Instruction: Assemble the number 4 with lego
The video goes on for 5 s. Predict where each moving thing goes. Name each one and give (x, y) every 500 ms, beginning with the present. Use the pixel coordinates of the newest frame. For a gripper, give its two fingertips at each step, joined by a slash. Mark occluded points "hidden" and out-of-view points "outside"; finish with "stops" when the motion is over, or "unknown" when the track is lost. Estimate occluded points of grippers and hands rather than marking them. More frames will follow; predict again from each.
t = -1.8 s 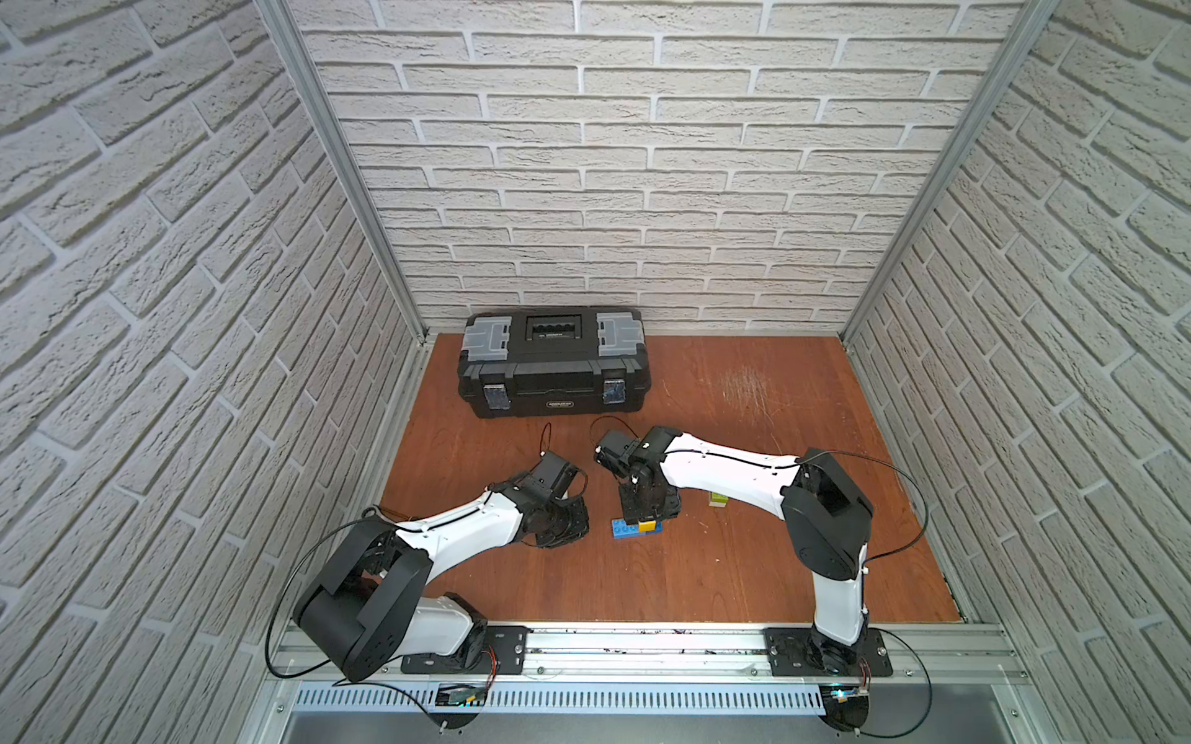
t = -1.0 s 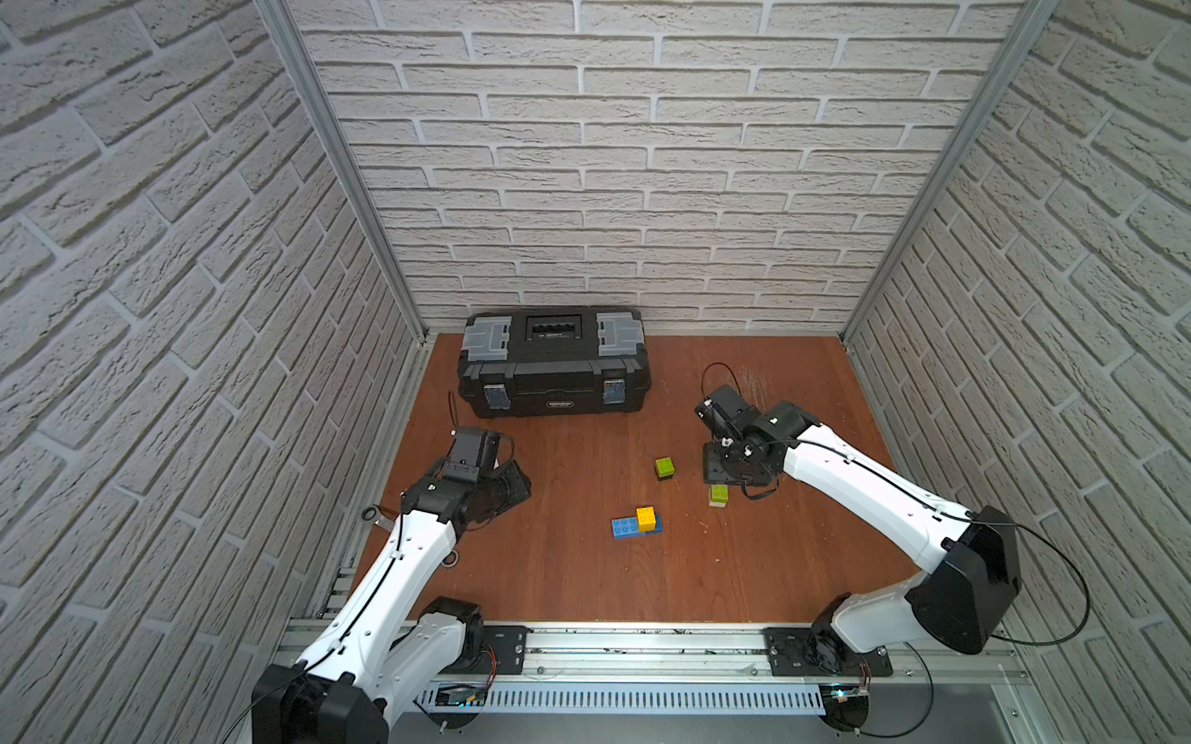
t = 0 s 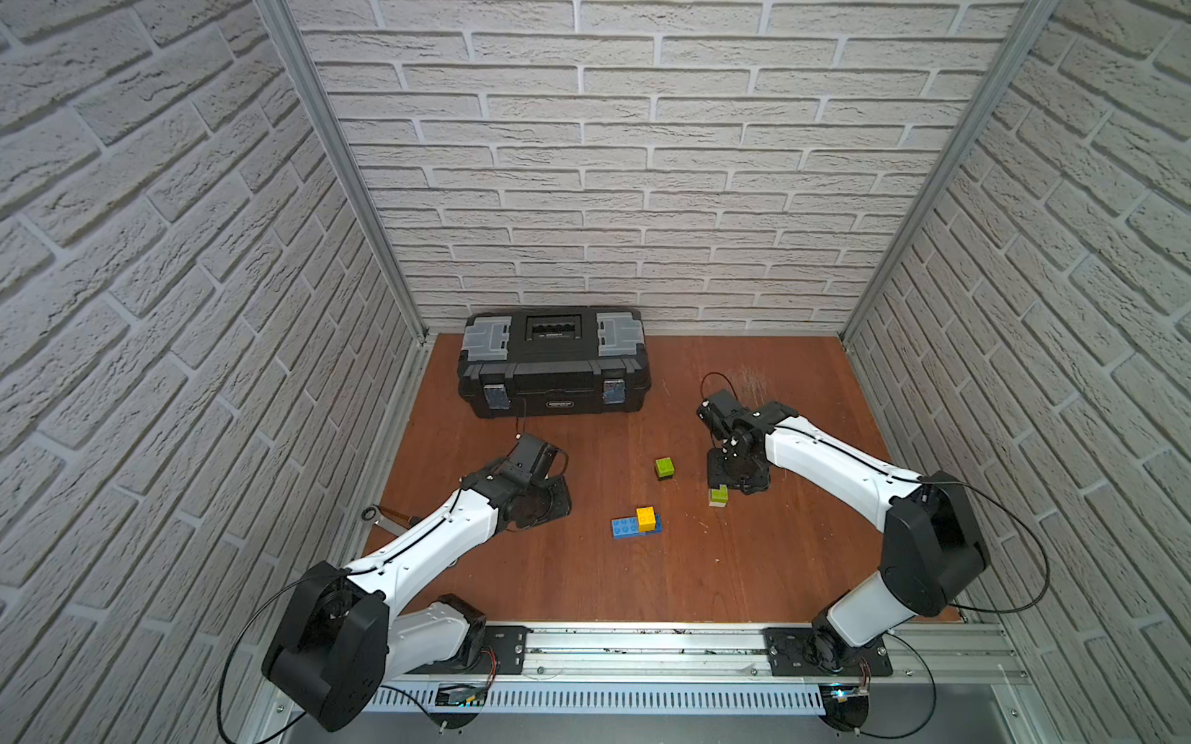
green and white lego block: (718, 495) (718, 495) (719, 495) hidden hidden hidden hidden (623, 523) stops
left gripper: (545, 515)/(558, 508) (551, 523)/(564, 516) (554, 526)/(567, 519) (551, 527)/(564, 520) (542, 532)/(555, 524) (536, 538)/(549, 530) (536, 539)/(549, 532) (536, 539)/(549, 532) (536, 539)/(549, 532) (541, 538)/(554, 530) (547, 539)/(560, 532)
right gripper: (717, 485)/(748, 487) (709, 491)/(737, 491) (707, 494)/(732, 494) (691, 493)/(713, 489) (624, 516)/(646, 511) (610, 526)/(633, 523) (610, 528)/(633, 526) (610, 525)/(633, 523) stops

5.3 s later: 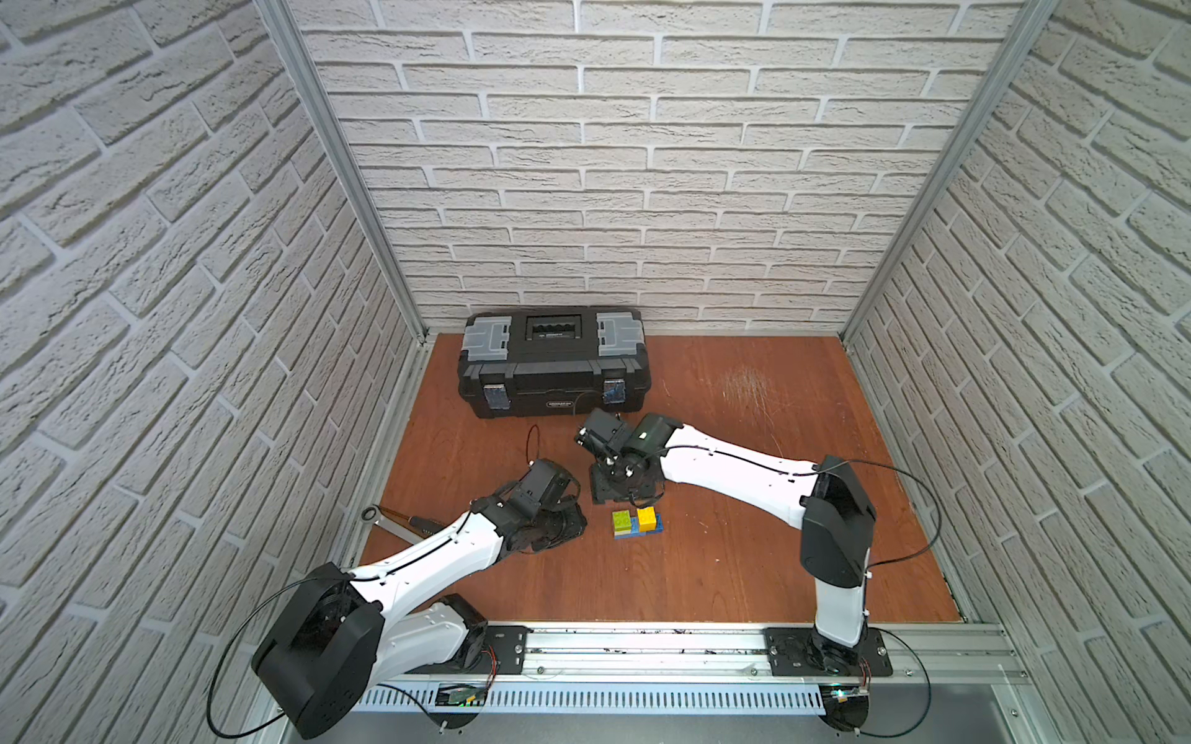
green and black lego block: hidden hidden (670, 475) (676, 482) hidden hidden hidden (672, 511) hidden (672, 511) (672, 511)
left gripper: (560, 538)/(573, 530) (580, 544)/(594, 537) (591, 539)/(606, 534) (594, 521)/(608, 518) (592, 516)/(607, 512) (583, 525)/(598, 521) (587, 522)/(602, 518) (589, 518)/(604, 514) (555, 521)/(569, 515) (541, 523)/(554, 515) (538, 523)/(551, 515)
right gripper: (607, 498)/(640, 497) (638, 477)/(667, 475) (659, 474)/(684, 471) (667, 499)/(689, 495) (668, 516)/(690, 513) (662, 514)/(685, 512) (659, 513)/(684, 511) (638, 516)/(666, 507) (624, 529)/(654, 516) stops

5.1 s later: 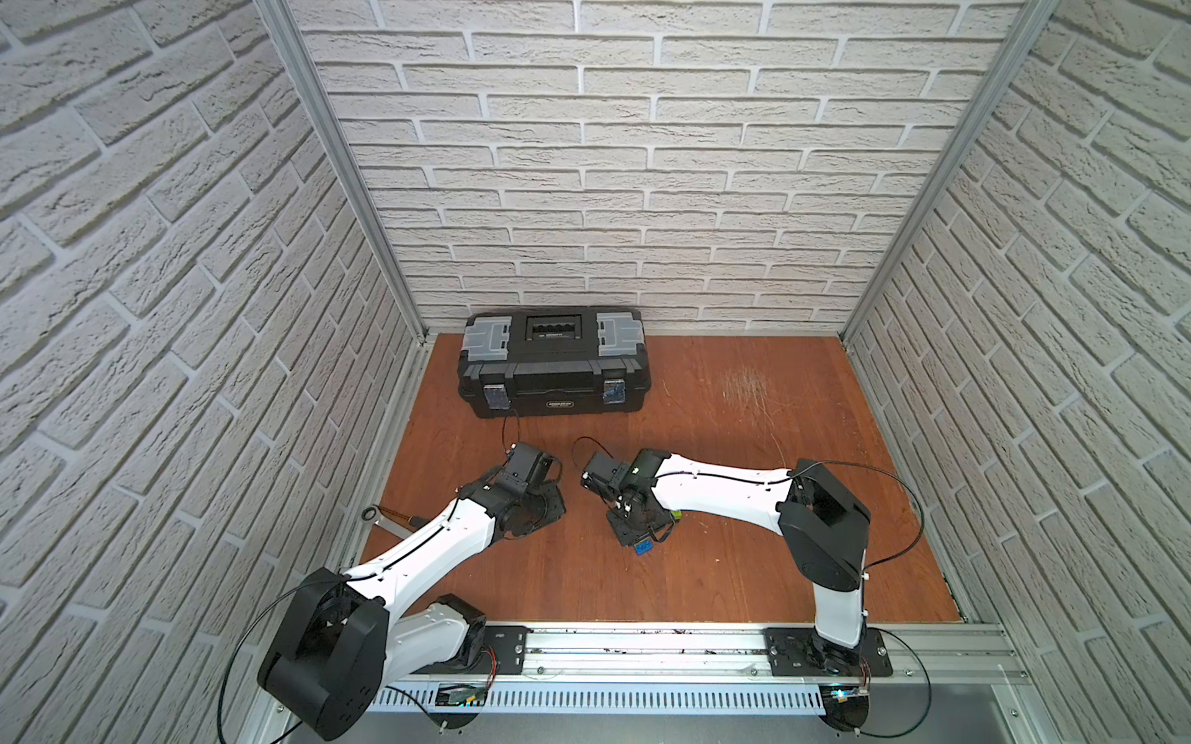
long blue lego brick: (636, 532) (636, 532) (644, 492) (673, 489) (678, 498) stops
left gripper: (538, 523)/(551, 515) (539, 521)/(552, 514) (541, 510)/(554, 503) (561, 515)/(574, 509) stops
right gripper: (623, 532)/(648, 521) (623, 532)/(648, 521) (635, 493)/(660, 484) (662, 490)/(686, 482) (667, 498)/(691, 490) (665, 501)/(689, 494) (663, 502)/(687, 496) stops

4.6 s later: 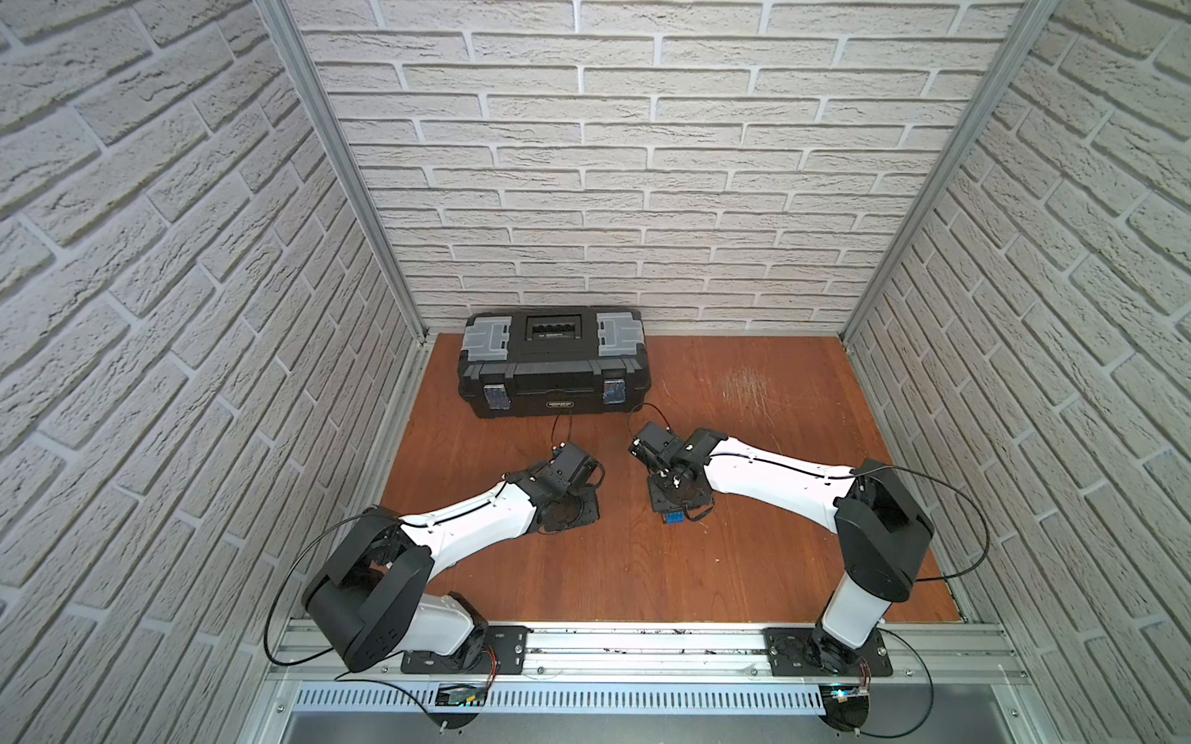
long blue lego brick: (672, 504) (670, 501) (663, 491) (656, 481) (641, 512) stops
yellow lego block: hidden hidden hidden (664, 471) (654, 504) (650, 511) (654, 515) (655, 515) hidden (656, 510) (657, 505)
green and white lego block: hidden hidden hidden (648, 452) (635, 485) (630, 494) stops
green and black lego block: hidden hidden hidden (648, 495) (634, 528) (628, 536) (632, 537) (635, 539) (635, 539) (639, 539) (647, 537)
left gripper: (571, 521)/(584, 515) (566, 513)/(579, 507) (552, 492)/(565, 485) (538, 472)/(551, 462) (540, 487)/(553, 479) (556, 500)/(569, 494) (560, 501)/(573, 495) (571, 497)/(584, 491) (588, 498)/(601, 493) (593, 505)/(606, 500) (596, 512)/(609, 509)
right gripper: (659, 506)/(683, 502) (658, 503)/(681, 499) (655, 490)/(676, 487) (652, 478)/(671, 476) (639, 506)/(659, 505) (633, 513)/(655, 511) (634, 510)/(663, 513) (649, 529)/(669, 522) (651, 544)/(669, 539) (658, 542)/(674, 537) (665, 537)/(680, 534)

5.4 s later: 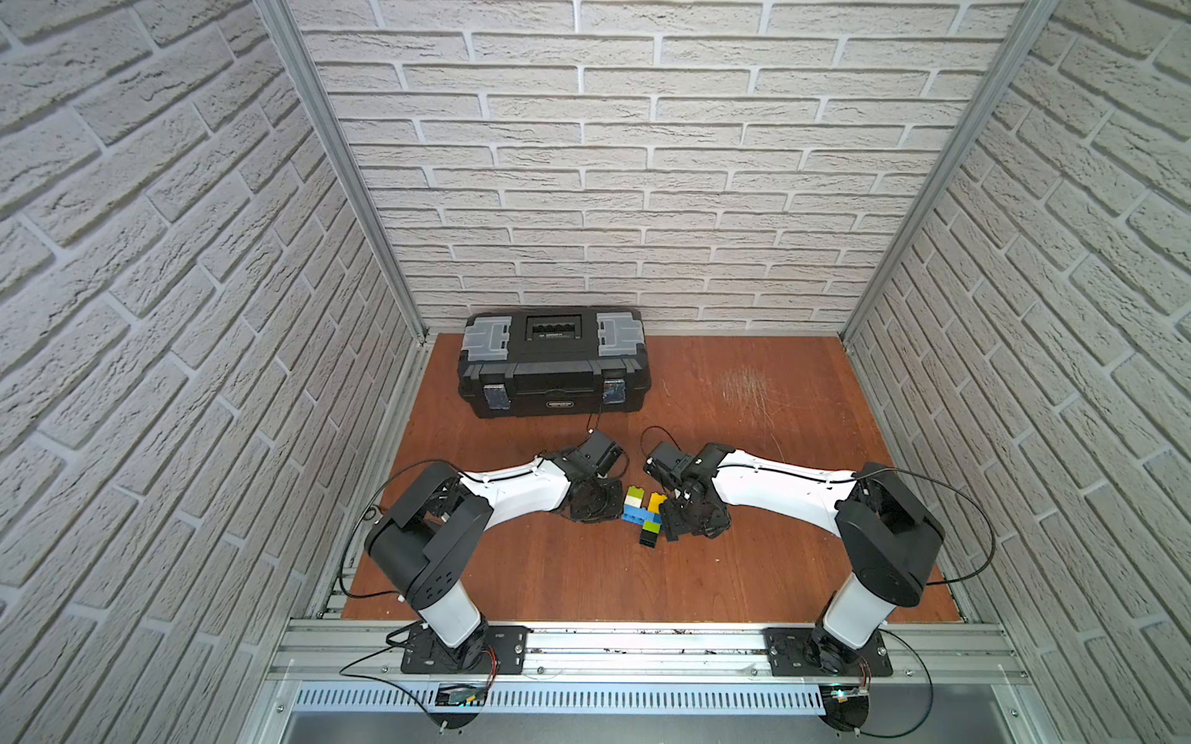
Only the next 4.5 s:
left gripper: (599, 515)/(612, 511) (601, 518)/(614, 514) (595, 498)/(609, 495) (559, 457)/(574, 454) (501, 415)/(517, 412) (457, 421)/(476, 419) (452, 432)/(475, 429) stops
right gripper: (668, 532)/(683, 530) (671, 527)/(686, 525) (698, 495)/(714, 494) (739, 479)/(758, 480) (779, 485)/(801, 488) (792, 469)/(814, 472) (774, 455)/(797, 458) stops

